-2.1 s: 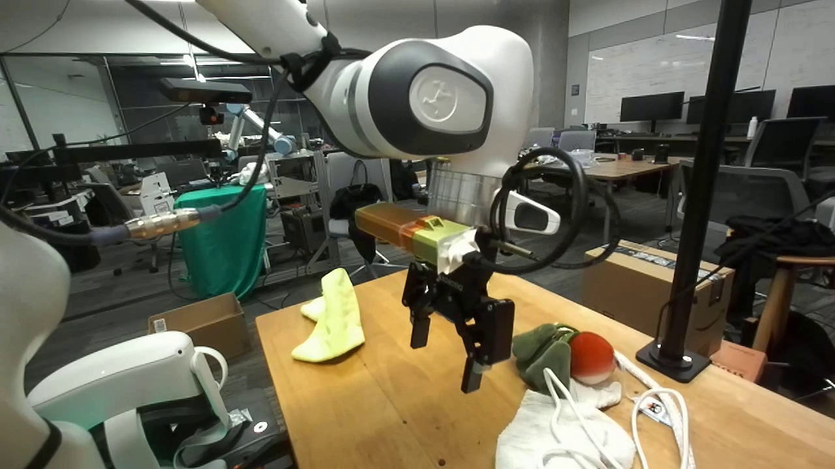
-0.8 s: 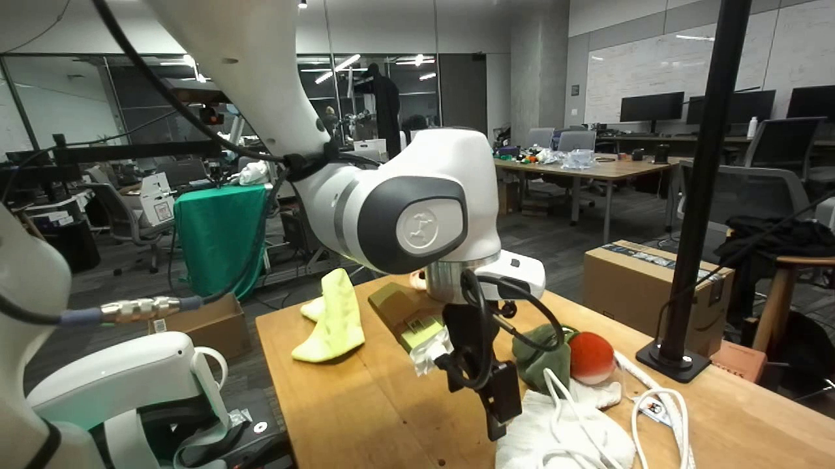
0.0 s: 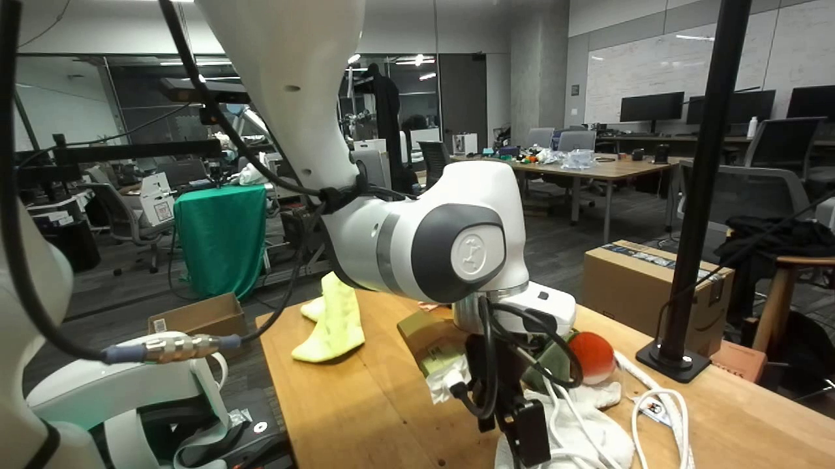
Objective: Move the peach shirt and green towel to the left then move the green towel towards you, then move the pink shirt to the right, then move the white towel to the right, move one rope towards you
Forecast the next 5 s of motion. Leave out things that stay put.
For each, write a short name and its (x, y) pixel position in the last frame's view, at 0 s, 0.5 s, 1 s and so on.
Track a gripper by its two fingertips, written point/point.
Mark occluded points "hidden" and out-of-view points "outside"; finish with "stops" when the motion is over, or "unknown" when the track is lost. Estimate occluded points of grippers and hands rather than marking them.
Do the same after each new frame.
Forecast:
white towel: (564, 436) (564, 436) (568, 436) (585, 435) (591, 398) (595, 328) (638, 298) (741, 353) (802, 430) hidden hidden
thin white rope: (613, 439) (613, 439) (619, 439) (631, 433) (654, 413) (679, 429) (686, 440) stops
gripper: outside/(488, 430) outside/(491, 439) outside/(515, 453) (540, 462)/(538, 457) (583, 374)/(580, 369) (589, 279)/(586, 275) (631, 255)/(627, 251) (738, 292)/(734, 286) outside outside outside

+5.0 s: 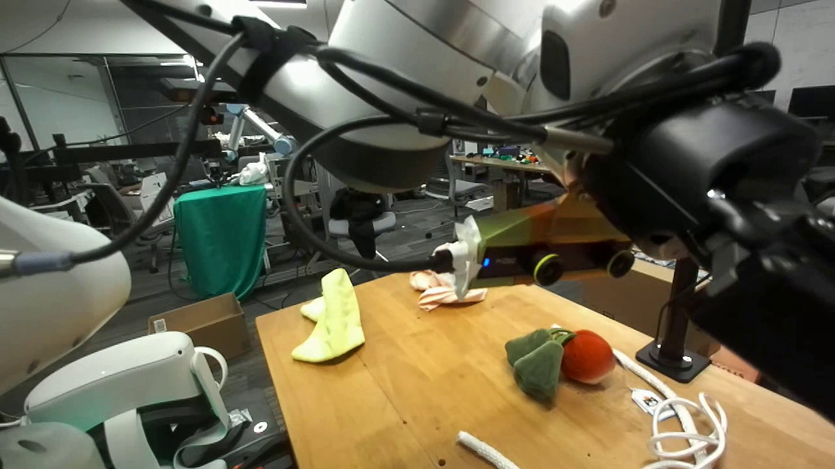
gripper: outside outside outside (706, 426)/(687, 371) (640, 439)/(617, 384) (605, 425)/(579, 373) (592, 434)/(564, 381) (603, 433)/(572, 383) (632, 420)/(595, 374) (687, 430)/(637, 382) (715, 455)/(658, 401)

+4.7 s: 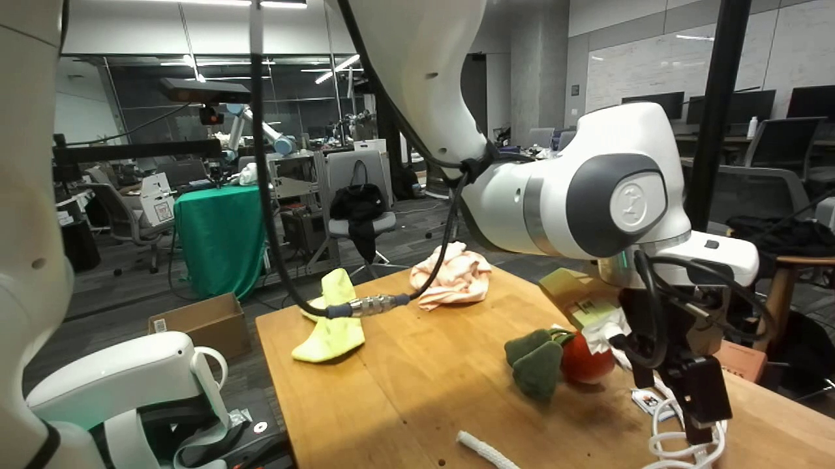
thin white rope: (686, 440) (686, 440) (686, 440) (686, 440) (686, 440) (686, 440) (686, 441) (688, 449) (687, 450) (686, 441) (682, 406)
gripper: (699, 440)/(647, 389) (722, 457)/(663, 403) (730, 462)/(666, 407) outside/(672, 423) outside/(664, 434) outside/(661, 441) outside/(663, 450) outside outside (702, 439)/(698, 436) (692, 366)/(688, 363)

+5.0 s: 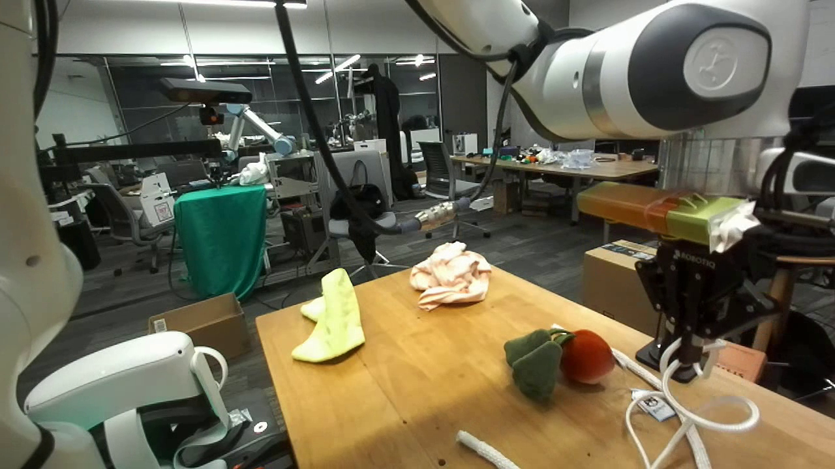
thin white rope: (682, 406) (643, 362) (605, 320) (568, 278) (536, 234) (522, 182) (507, 140) (479, 163) (445, 163) (441, 191) (411, 230)
gripper: (692, 366)/(688, 363) (649, 292)/(644, 291) (592, 250)/(588, 248) (563, 173)/(559, 172) (541, 84)/(537, 84) (535, 8)/(531, 9) outside outside outside (447, 17)/(444, 17) (421, 87)/(418, 86)

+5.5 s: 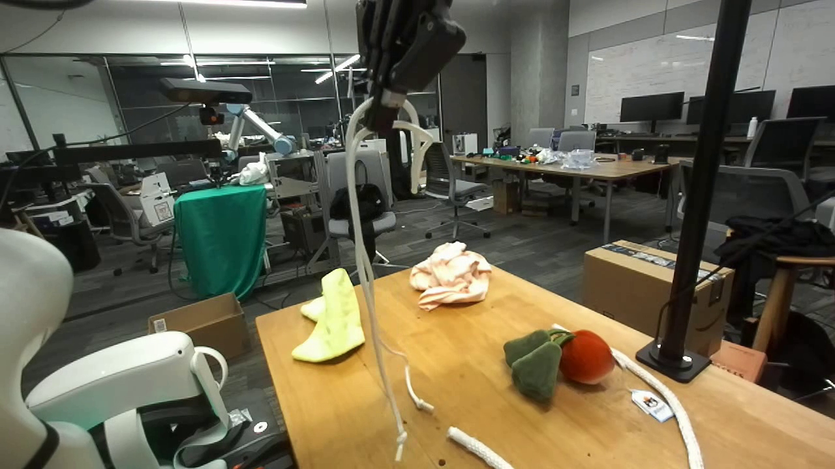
thin white rope: (381, 267) (340, 324) (330, 360) (342, 382) (358, 391) (362, 397) (364, 404) (369, 408) (379, 404) (388, 400) (391, 397)
gripper: (380, 133)/(378, 131) (333, 197)/(331, 195) (316, 243)/(313, 241) (363, 281)/(360, 279) (407, 301)/(404, 299) (406, 313)/(404, 311) (400, 339)/(398, 337) (415, 335)/(413, 333) (438, 334)/(437, 333) (441, 350)/(439, 348) (443, 360)/(431, 346)

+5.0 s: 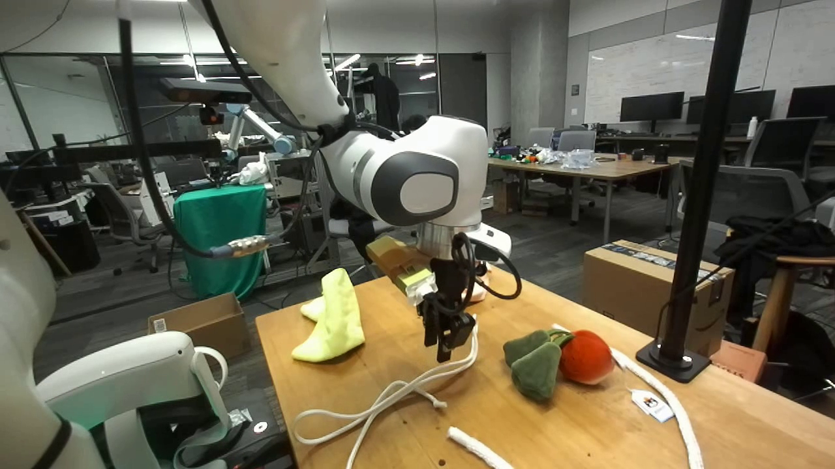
gripper: (443, 360)/(431, 346) (457, 363)/(430, 332) (476, 351)/(442, 322) (481, 316)/(443, 294) (491, 308)/(453, 288) (526, 318)/(488, 302) (604, 315)/(563, 300) (606, 329)/(563, 312) (600, 331)/(557, 311) (585, 358)/(544, 334) (582, 373)/(541, 347)

